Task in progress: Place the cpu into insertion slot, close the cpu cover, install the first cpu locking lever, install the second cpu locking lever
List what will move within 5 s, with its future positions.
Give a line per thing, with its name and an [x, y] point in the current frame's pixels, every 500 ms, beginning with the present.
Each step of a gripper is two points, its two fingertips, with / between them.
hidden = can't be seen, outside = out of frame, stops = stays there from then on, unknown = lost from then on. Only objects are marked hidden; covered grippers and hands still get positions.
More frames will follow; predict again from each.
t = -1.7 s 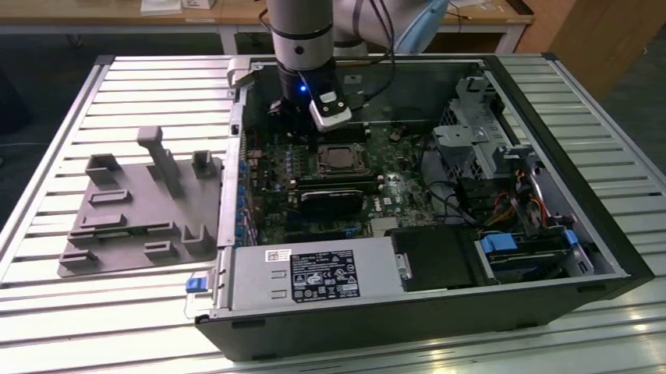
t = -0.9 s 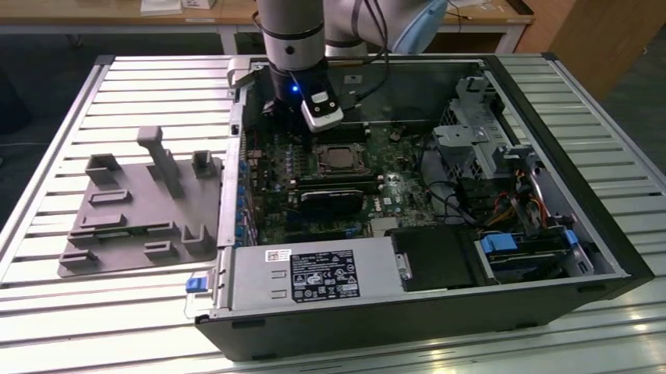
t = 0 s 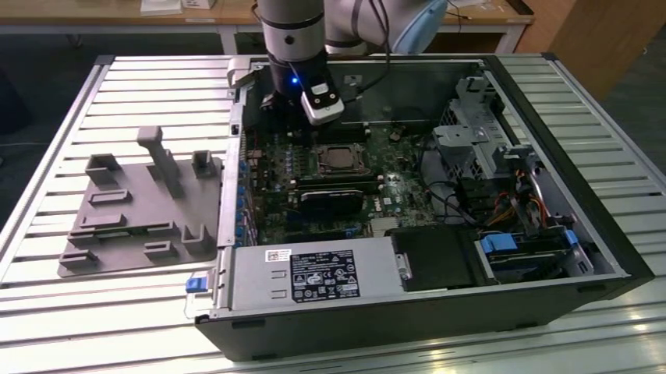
gripper: [310, 149]/[309, 149] [310, 146]/[309, 146] [310, 144]/[309, 144] [307, 142]/[307, 142] [303, 139]/[303, 139] [300, 135]/[300, 135] [299, 131]/[299, 131] [299, 131]/[299, 131] [299, 126]/[299, 126] stops

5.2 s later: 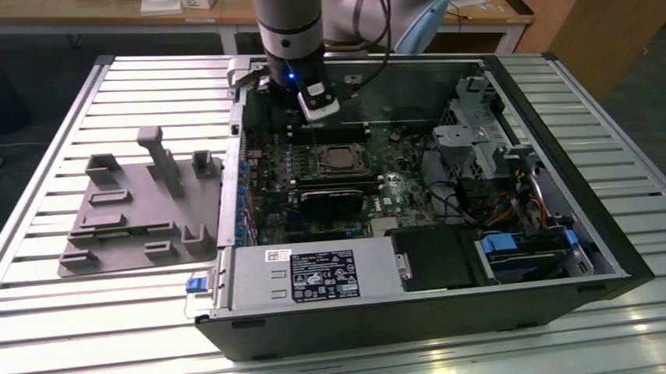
first metal cpu locking lever: [313, 130] [317, 130] [324, 133] [334, 137] stops
gripper: [305, 125]/[305, 125] [312, 125]/[312, 125] [318, 125]/[318, 124] [319, 125]/[318, 124] [319, 125]/[319, 125] [321, 126]/[320, 126] [324, 126]/[324, 126] [328, 127]/[328, 127] [331, 128]/[330, 128] stops

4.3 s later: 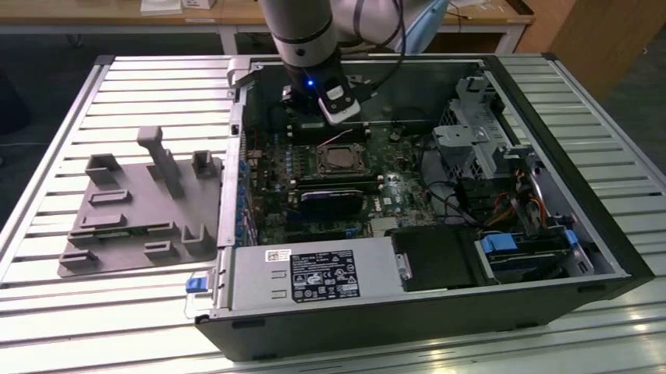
gripper: [331, 129]/[330, 129] [331, 131]/[331, 131] [333, 134]/[333, 134] [334, 137]/[334, 137] [336, 138]/[336, 138] [337, 137]/[337, 137] [339, 136]/[339, 136] [342, 136]/[341, 136] stops

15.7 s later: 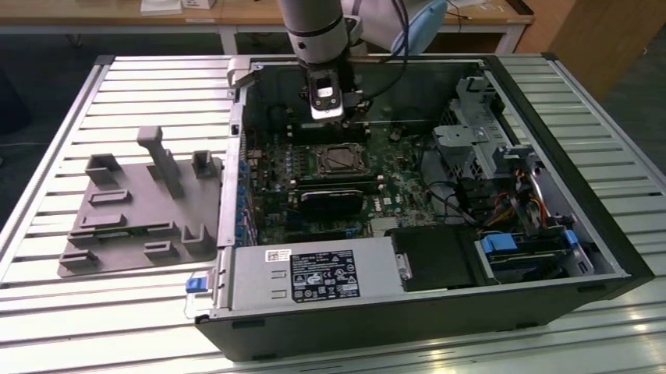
gripper: [344, 136]/[344, 136] [341, 139]/[340, 139] [340, 141]/[340, 141] [341, 144]/[340, 144] [341, 148]/[341, 148] [341, 150]/[341, 150] [342, 153]/[341, 153] stops

